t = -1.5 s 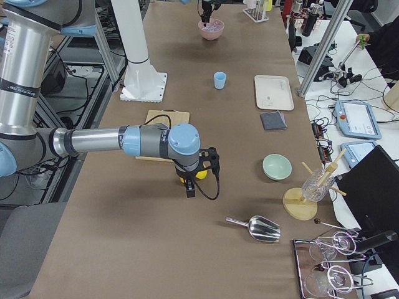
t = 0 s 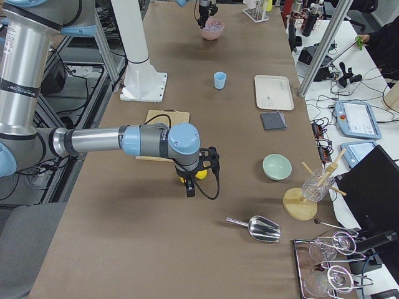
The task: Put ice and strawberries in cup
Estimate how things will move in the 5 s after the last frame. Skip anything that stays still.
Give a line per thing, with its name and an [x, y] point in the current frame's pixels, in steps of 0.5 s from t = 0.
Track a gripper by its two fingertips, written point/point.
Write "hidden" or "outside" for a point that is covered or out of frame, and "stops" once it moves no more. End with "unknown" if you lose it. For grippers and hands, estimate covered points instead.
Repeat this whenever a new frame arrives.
robot's left gripper: [203, 30]/[201, 32] [203, 30]/[200, 33] [203, 30]/[201, 33] [203, 31]/[201, 33] [203, 32]/[203, 33] [204, 32]/[204, 32] [207, 28]/[207, 29] [212, 27]/[208, 30] stops

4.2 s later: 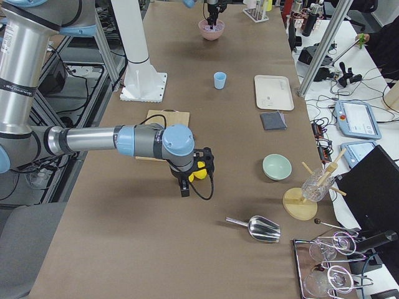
clear ice cube: [211, 29] [211, 29] [211, 29] [210, 29] [209, 30] [211, 31] [218, 34] [224, 36] hidden hidden hidden
robot's left gripper: [214, 28]/[211, 31] [212, 27]/[210, 31] [211, 28]/[210, 33] [210, 30]/[210, 34] [209, 32]/[209, 34] [208, 30]/[208, 31] [214, 24]/[214, 26] [224, 36]/[224, 38] [224, 55]/[224, 57] [220, 69]/[220, 71] [218, 74]/[218, 76]
robot's right gripper: [182, 170]/[185, 192] [182, 171]/[185, 192] [183, 170]/[186, 192] [183, 170]/[186, 192] [183, 170]/[186, 192] [182, 170]/[185, 192] [183, 169]/[186, 191] [191, 165]/[195, 186] [206, 153]/[210, 173] [215, 140]/[219, 159] [221, 128]/[225, 146]

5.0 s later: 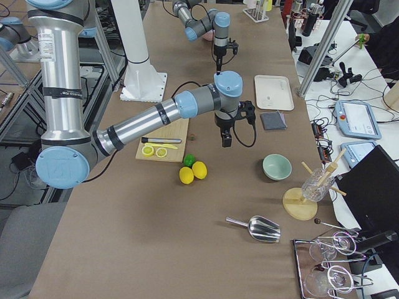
red strawberry: [193, 137] [193, 137] [193, 137] [193, 137] [193, 137] [193, 137] [193, 137] [197, 128] [206, 110] [214, 92] [218, 84]
robot's left gripper: [218, 74]/[218, 76] [223, 61]/[222, 67] [231, 43]/[229, 49] [234, 37]/[232, 43] [234, 37]/[233, 43] [234, 37]/[233, 43] [234, 37]/[233, 43] [234, 37]/[233, 43] [234, 37]/[233, 43] [236, 33]/[235, 39] [238, 27]/[235, 34]
robot's right gripper: [221, 128]/[225, 146] [222, 114]/[224, 131] [213, 113]/[214, 128] [204, 120]/[204, 133] [200, 128]/[200, 140] [197, 132]/[196, 143] [195, 133]/[195, 143] [194, 137]/[194, 141] [198, 127]/[198, 132] [215, 94]/[215, 98] [226, 72]/[226, 75]

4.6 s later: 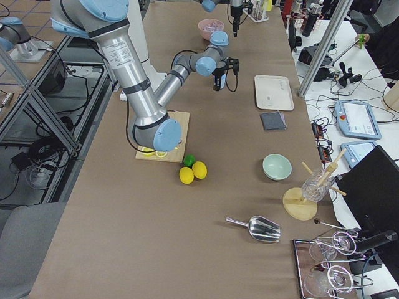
red strawberry: [216, 88] [219, 83] [221, 77] [223, 73] hidden hidden hidden hidden hidden hidden hidden
robot's left gripper: [237, 32]/[235, 38] [238, 26]/[235, 33] [238, 25]/[235, 32] [238, 25]/[235, 32] [238, 25]/[235, 32] [241, 16]/[238, 23] outside/[238, 3] outside outside stops
robot's right gripper: [218, 87]/[218, 91] [227, 70]/[227, 73] [227, 70]/[226, 74] [224, 74]/[223, 77] [222, 73]/[221, 80] [223, 72]/[223, 82] [235, 112]/[239, 126] [228, 168]/[235, 188] [215, 196]/[222, 219] [215, 198]/[221, 222] [218, 199]/[224, 223]

